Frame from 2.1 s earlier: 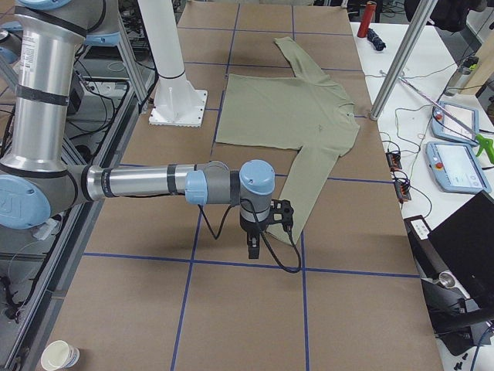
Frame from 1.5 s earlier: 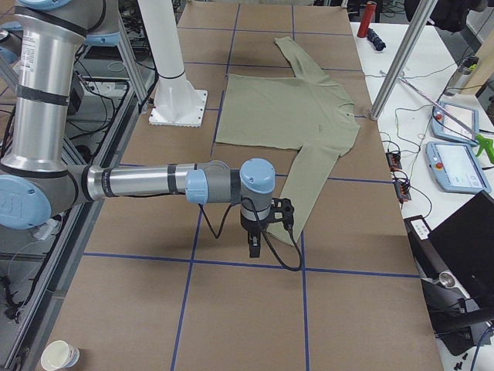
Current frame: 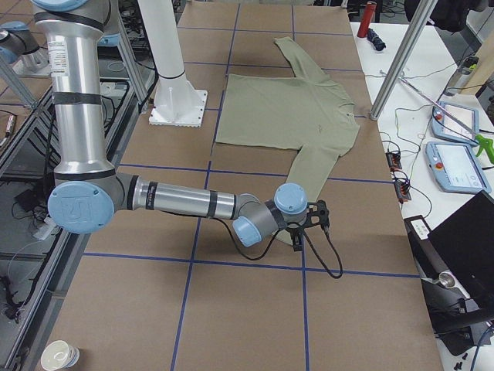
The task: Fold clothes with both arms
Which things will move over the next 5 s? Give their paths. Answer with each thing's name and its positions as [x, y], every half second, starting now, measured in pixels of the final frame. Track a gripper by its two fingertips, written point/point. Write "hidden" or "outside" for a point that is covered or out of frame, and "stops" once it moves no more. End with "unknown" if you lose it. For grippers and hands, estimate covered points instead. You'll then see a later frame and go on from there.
robot's right gripper: [294, 220]/[298, 244] [292, 223]/[295, 244] [289, 228]/[292, 247] [290, 231]/[292, 248] [290, 230]/[292, 246] [291, 231]/[293, 244] [289, 232]/[291, 245] [289, 233]/[291, 246] [289, 234]/[291, 247] [292, 236]/[292, 238] [298, 216]/[298, 216]

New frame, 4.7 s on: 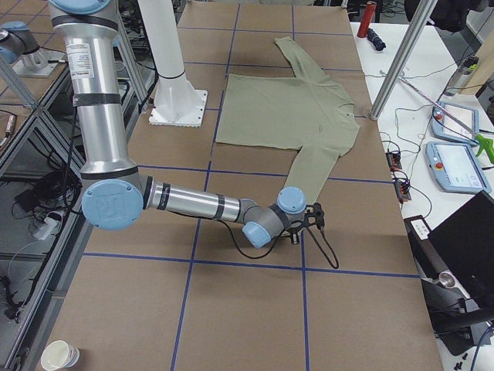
olive green long-sleeve shirt: [291, 121] [291, 119] [290, 115] [289, 113] [289, 111] stops
robot's left gripper: outside outside outside outside outside outside outside outside outside [298, 17]/[293, 24] [282, 26]/[276, 34]
robot's right gripper: [293, 233]/[294, 233] [300, 201]/[300, 202] [303, 142]/[303, 142] [315, 96]/[315, 96] [318, 75]/[318, 75] [314, 66]/[314, 67] [314, 63]/[314, 64] [314, 54]/[313, 61] [325, 60]/[324, 70] [343, 88]/[347, 100] [339, 116]/[345, 132]

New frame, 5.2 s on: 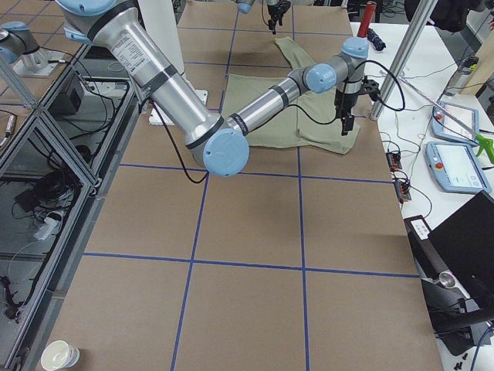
robot's left gripper: [280, 28]/[274, 36] [278, 33]/[271, 41] [278, 36]/[273, 42] [279, 37]/[274, 43] [278, 39]/[273, 44] [276, 42]/[276, 43] [283, 39]/[283, 39] [310, 38]/[309, 38] [320, 47]/[320, 47] [313, 73]/[313, 73] [303, 98]/[303, 98]
robot's right gripper: [338, 119]/[344, 135] [337, 119]/[343, 135] [337, 119]/[343, 135] [337, 119]/[343, 135] [337, 119]/[343, 134] [337, 118]/[343, 133] [337, 121]/[342, 136] [341, 138]/[348, 154] [343, 145]/[350, 162] stops

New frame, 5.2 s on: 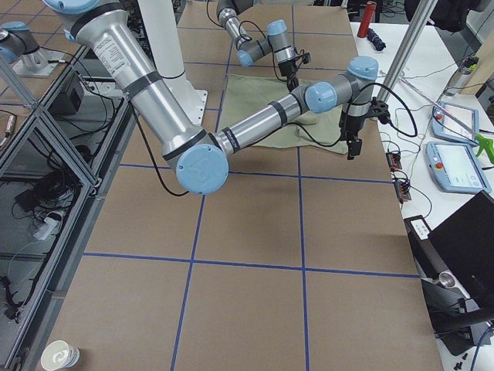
robot's left gripper: [299, 103]/[298, 104] [291, 100]/[287, 104] [302, 73]/[297, 79] [315, 47]/[309, 54] [315, 40]/[308, 45] stops
robot's right gripper: [343, 141]/[350, 159] [339, 132]/[345, 149] [330, 109]/[333, 123] [319, 98]/[321, 109] [309, 102]/[311, 109] [305, 110]/[306, 115] [303, 112]/[304, 117] [303, 114]/[304, 117] [303, 116]/[304, 119] stops

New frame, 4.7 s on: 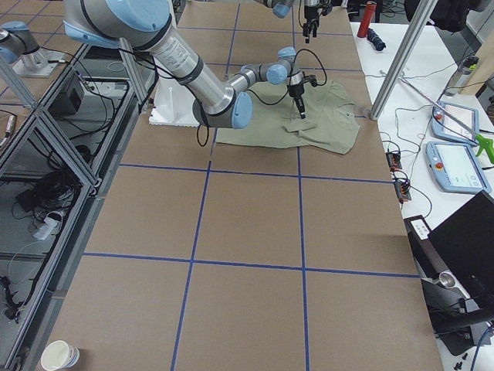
robot's left gripper: [313, 39]/[307, 45] [314, 40]/[307, 45] [314, 39]/[307, 45] [314, 39]/[308, 45] [314, 39]/[308, 44] [312, 35]/[306, 41] [287, 32]/[284, 37] [253, 46]/[252, 48] [234, 64]/[235, 65] [234, 72]/[236, 73] [235, 74]/[236, 76]
robot's right gripper: [303, 117]/[304, 119] [303, 117]/[303, 117] [306, 118]/[306, 118] [313, 130]/[313, 130] [316, 137]/[317, 138] [313, 127]/[318, 133] [292, 114]/[293, 128] [254, 107]/[249, 124] [238, 104]/[231, 121] stops

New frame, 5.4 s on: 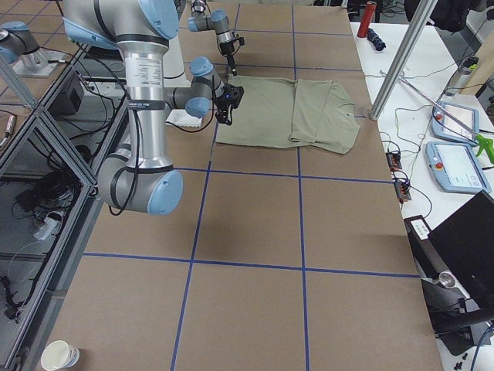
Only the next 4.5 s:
robot's right gripper: [237, 106]/[230, 123] [237, 106]/[230, 123] [237, 106]/[230, 123] [236, 107]/[229, 124] [236, 111]/[228, 128] [234, 124]/[224, 140] [228, 134]/[220, 146] [223, 133]/[216, 144] stops

